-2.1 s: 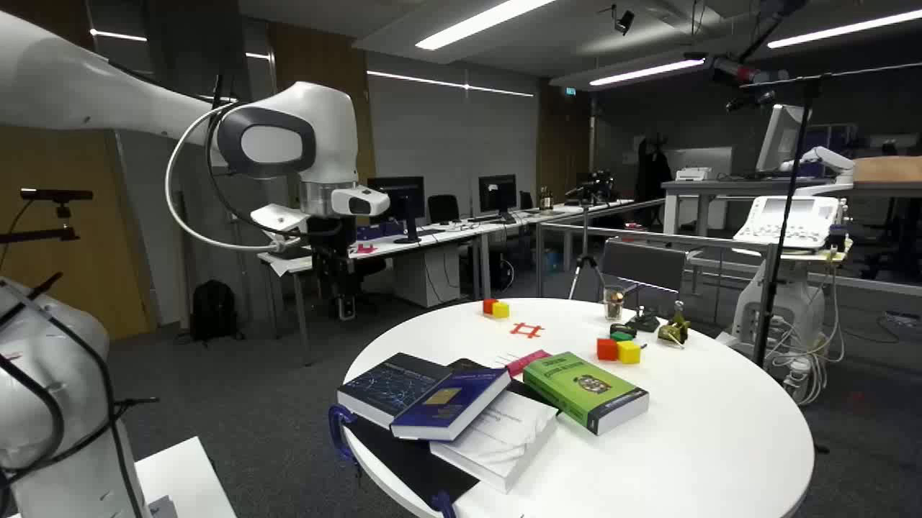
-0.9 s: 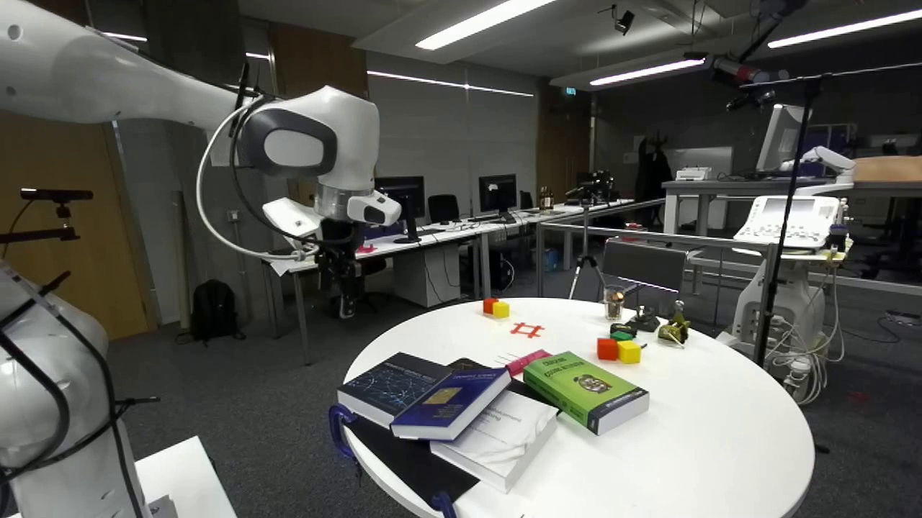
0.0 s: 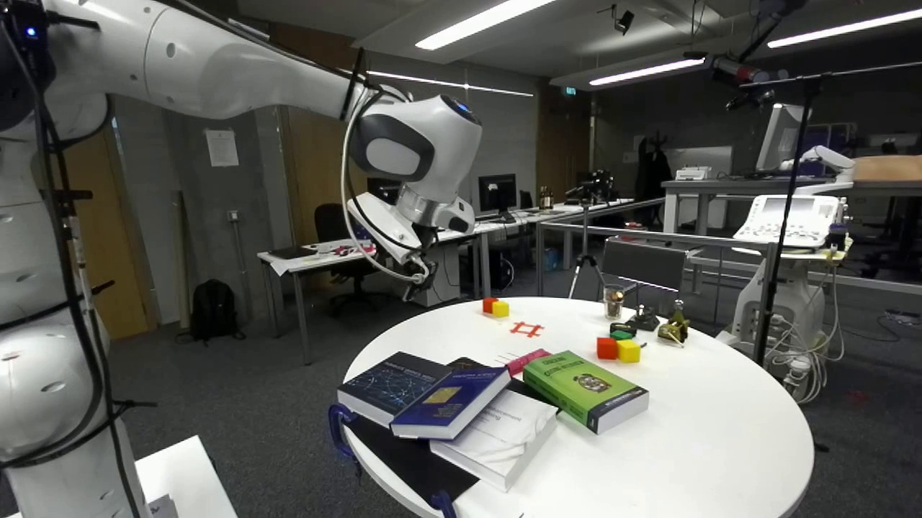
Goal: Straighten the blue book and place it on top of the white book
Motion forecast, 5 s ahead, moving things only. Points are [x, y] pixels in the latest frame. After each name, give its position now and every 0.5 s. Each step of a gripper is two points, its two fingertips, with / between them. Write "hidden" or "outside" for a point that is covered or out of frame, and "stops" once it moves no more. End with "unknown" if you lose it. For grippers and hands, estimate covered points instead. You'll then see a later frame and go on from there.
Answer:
gripper: [406, 301]/[379, 271] [442, 333]/[416, 298] [457, 359]/[433, 319] [454, 357]/[432, 316] [454, 357]/[432, 316] [465, 356]/[442, 317] [486, 366]/[463, 327] [492, 375]/[472, 335] [496, 389]/[473, 351] [498, 397]/[474, 359] [497, 402]/[474, 364]

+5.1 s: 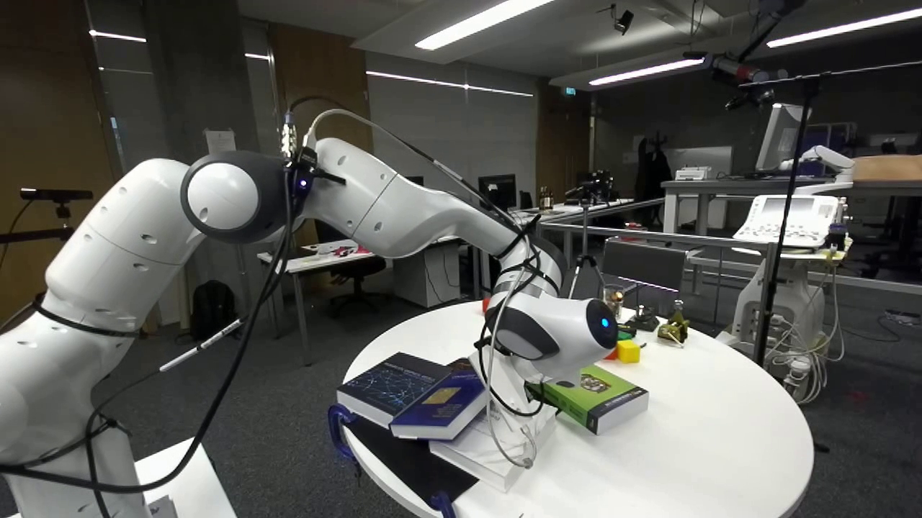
gripper: [497, 402]/[474, 365] [490, 407]/[471, 369] [496, 406]/[477, 369] [498, 413]/[479, 376] [496, 420]/[478, 383] [493, 424]/[474, 388] [489, 419]/[471, 384] [487, 420]/[469, 385] [485, 418]/[467, 383] [482, 413]/[464, 379] [479, 409]/[466, 384]

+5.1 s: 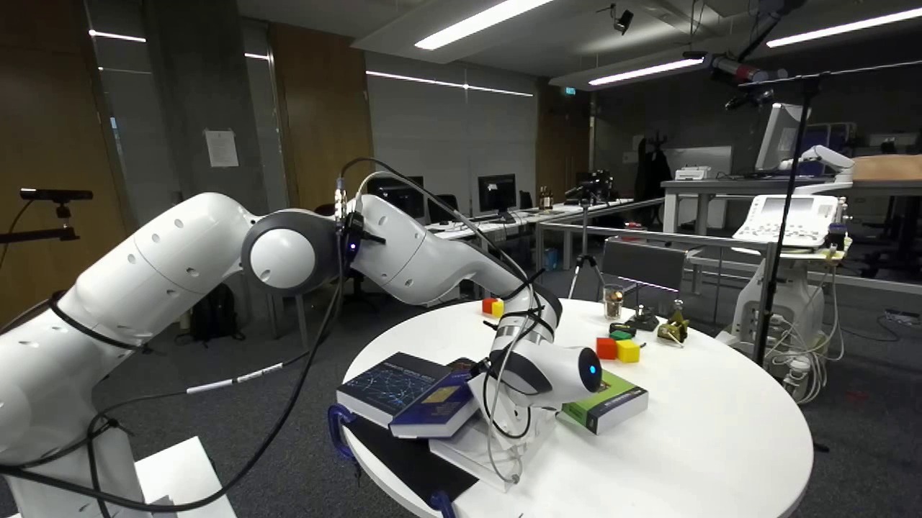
blue book with gold emblem: [449, 400] [451, 397] [452, 394] [458, 389] [461, 385] [462, 379] [463, 373] [466, 369] [472, 371] [478, 378] [481, 386]
gripper: [478, 408]/[467, 386] [477, 405]/[469, 389] [484, 393]/[476, 377] [496, 383]/[488, 367] [499, 380]/[492, 363] [500, 374]/[493, 357] [499, 367]/[492, 350] [503, 359]/[495, 342] [515, 363]/[507, 345] [523, 371]/[515, 353] [524, 381]/[517, 362]

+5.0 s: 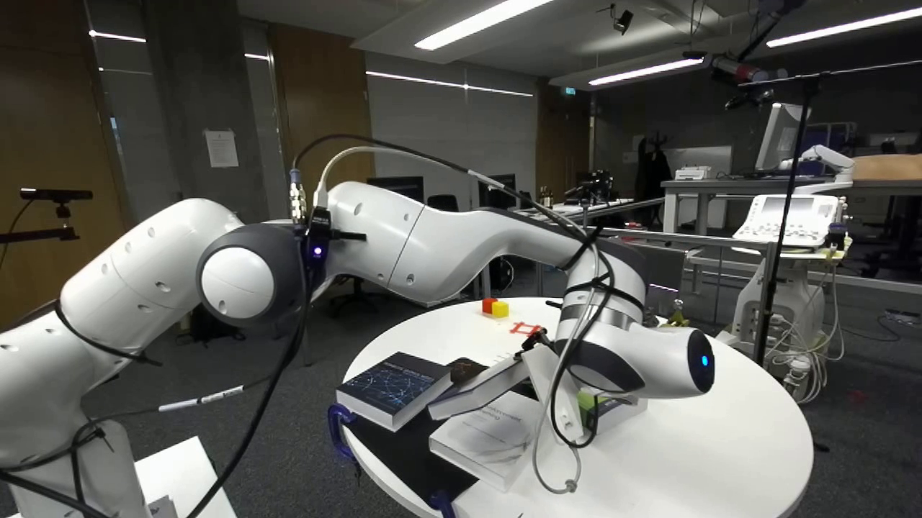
blue book with gold emblem: [481, 386] [480, 403] [478, 410] [480, 407] stops
gripper: [524, 381]/[517, 362] [520, 405]/[512, 384] [517, 411]/[509, 391] [518, 402]/[510, 383] [521, 399]/[512, 381] [527, 397]/[519, 379] [527, 398]/[519, 380] [525, 401]/[517, 383] stops

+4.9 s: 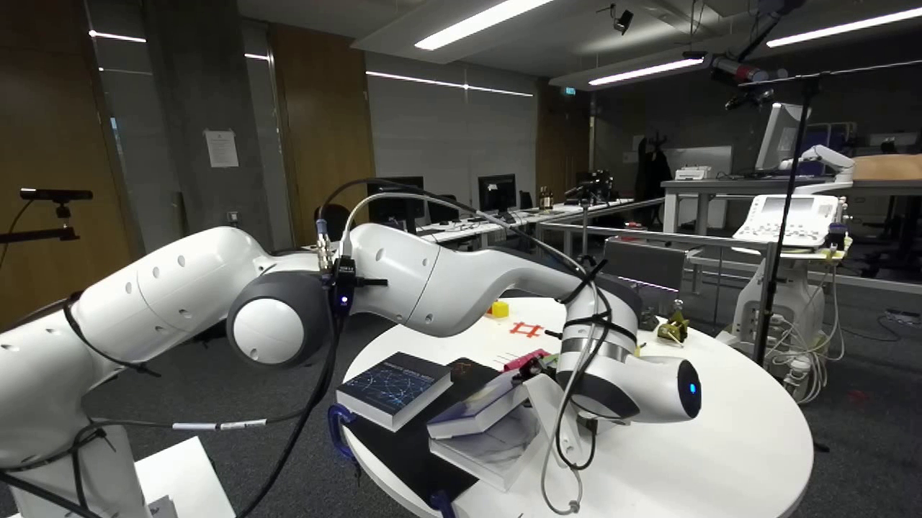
blue book with gold emblem: [480, 401] [481, 403] [481, 403] [483, 403] [483, 404] [486, 411] [493, 422] [499, 431] stops
gripper: [522, 403]/[514, 385] [523, 407]/[514, 389] [524, 409]/[514, 390] [524, 405]/[514, 387] [525, 407]/[514, 390] [526, 411]/[515, 394] [540, 427]/[515, 390] [546, 424]/[517, 386] [568, 428]/[535, 391] [601, 445]/[561, 412] [614, 457]/[572, 427]

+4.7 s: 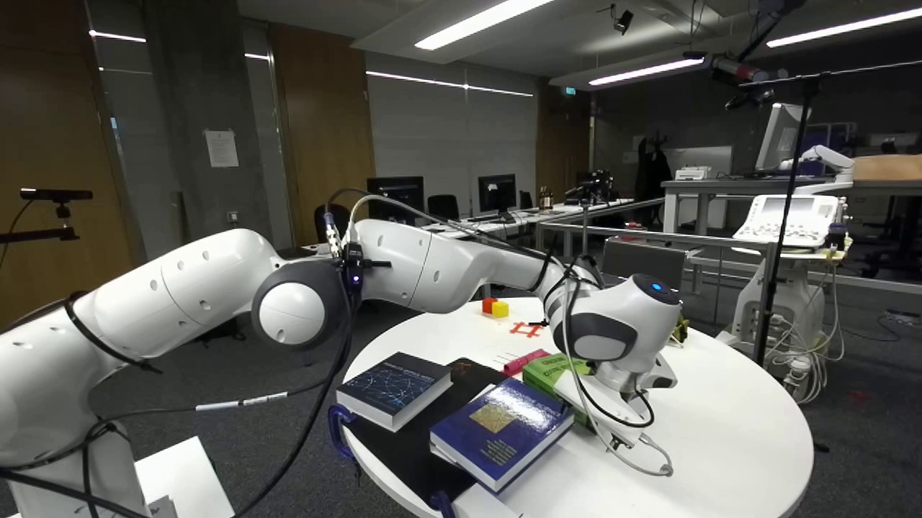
gripper: [609, 451]/[567, 420] [615, 461]/[572, 432] [609, 466]/[567, 437] [605, 468]/[563, 438] [604, 466]/[563, 437] [600, 463]/[560, 435] [597, 459]/[556, 432] [595, 457]/[555, 430] [591, 453]/[551, 427] [591, 455]/[551, 430] [599, 462]/[558, 437]

